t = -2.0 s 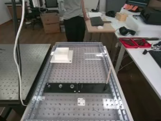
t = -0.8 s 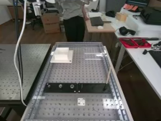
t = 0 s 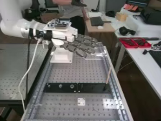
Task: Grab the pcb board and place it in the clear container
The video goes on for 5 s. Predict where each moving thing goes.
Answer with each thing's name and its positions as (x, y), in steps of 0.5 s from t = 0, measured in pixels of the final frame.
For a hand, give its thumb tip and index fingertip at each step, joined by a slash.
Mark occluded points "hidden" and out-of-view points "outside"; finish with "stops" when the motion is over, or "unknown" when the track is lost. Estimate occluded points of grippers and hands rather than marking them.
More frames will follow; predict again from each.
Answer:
five-fingered robot hand: (81, 45)/(97, 41) (81, 59)/(95, 56) (81, 70)/(90, 68) (82, 75)/(91, 73) (83, 78)/(91, 76) (84, 78)/(90, 75) (83, 80)/(89, 77) (83, 82)/(88, 79) (82, 84)/(87, 82) (82, 85)/(86, 84) (82, 85)/(86, 84)
human hand in black glove on the left: (83, 6)/(87, 6) (83, 10)/(88, 11) (84, 14)/(88, 14) (84, 16)/(89, 17) (85, 17)/(89, 18) (85, 17)/(89, 18) (85, 18)/(89, 18) stops

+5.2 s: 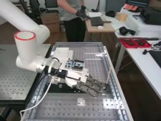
five-fingered robot hand: (82, 85)/(86, 84) (84, 69)/(89, 68) (86, 47)/(92, 46) (91, 40)/(96, 39) (93, 46)/(97, 45) (93, 51)/(100, 50) (91, 48)/(101, 46) (88, 42)/(100, 38) (83, 34)/(96, 29) (74, 24)/(91, 19) (72, 23)/(89, 17)
human hand in black glove on the left: (86, 18)/(90, 18) (86, 11)/(90, 11) (86, 4)/(90, 3) (88, 7)/(91, 6) (88, 11)/(92, 10) (88, 12)/(92, 12) (87, 9)/(91, 9) (84, 4)/(88, 4) (83, 1)/(87, 1) outside outside
bare human hand on the right: (86, 20)/(90, 19) (86, 20)/(90, 19) (86, 20)/(90, 19) (86, 20)/(90, 19) (86, 20)/(90, 19) (86, 20)/(90, 19) (87, 20)/(91, 20) (90, 21)/(94, 21) (91, 21)/(96, 21) (91, 21)/(96, 21) outside

